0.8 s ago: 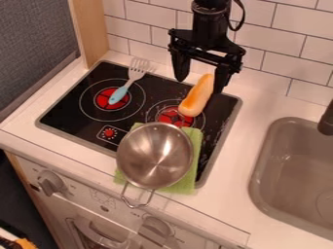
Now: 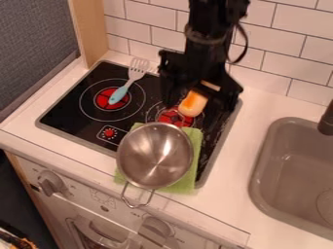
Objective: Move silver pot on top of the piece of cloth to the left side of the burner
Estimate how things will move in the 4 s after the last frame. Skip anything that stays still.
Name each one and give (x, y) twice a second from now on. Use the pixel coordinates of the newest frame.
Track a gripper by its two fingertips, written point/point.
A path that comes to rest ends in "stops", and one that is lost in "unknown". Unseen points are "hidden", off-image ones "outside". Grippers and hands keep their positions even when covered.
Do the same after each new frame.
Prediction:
silver pot: (155, 157) (157, 158) (160, 159) (159, 151) (144, 107) (98, 89) (59, 94) (65, 100) (68, 103)
black robot gripper: (168, 105)/(210, 123) (174, 132)/(205, 148) (180, 160)/(200, 172) (183, 171)/(193, 180) (172, 114)/(180, 119) (121, 87)/(129, 90) (79, 91)/(88, 94) (76, 97)/(98, 103) (80, 99)/(112, 106)

